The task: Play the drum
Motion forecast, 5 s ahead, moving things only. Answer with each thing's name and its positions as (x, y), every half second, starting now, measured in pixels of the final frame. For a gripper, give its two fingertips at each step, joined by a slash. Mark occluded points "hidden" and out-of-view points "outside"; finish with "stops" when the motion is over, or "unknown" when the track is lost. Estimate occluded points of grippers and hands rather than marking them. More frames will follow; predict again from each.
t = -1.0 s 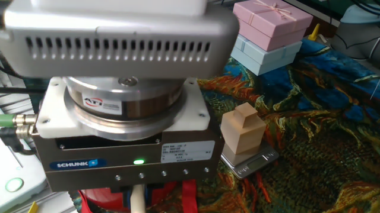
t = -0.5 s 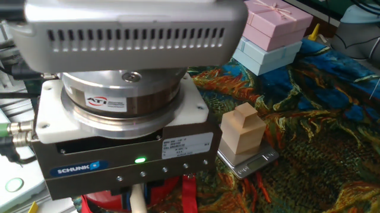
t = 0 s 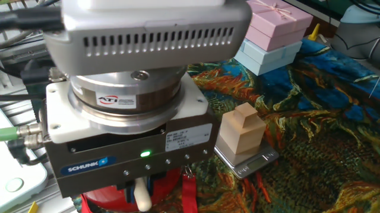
wooden drumstick: (136, 162) (138, 160) (139, 163) (140, 168) stops
Schunk parallel gripper: (130, 201)/(150, 196) (133, 199)/(152, 194) (135, 203)/(153, 198) (135, 208)/(153, 203) (136, 211)/(153, 206) (136, 212)/(153, 208) (133, 212)/(158, 208) (122, 210)/(170, 200) (107, 204)/(181, 188) (115, 169)/(185, 167) (123, 146)/(179, 156)

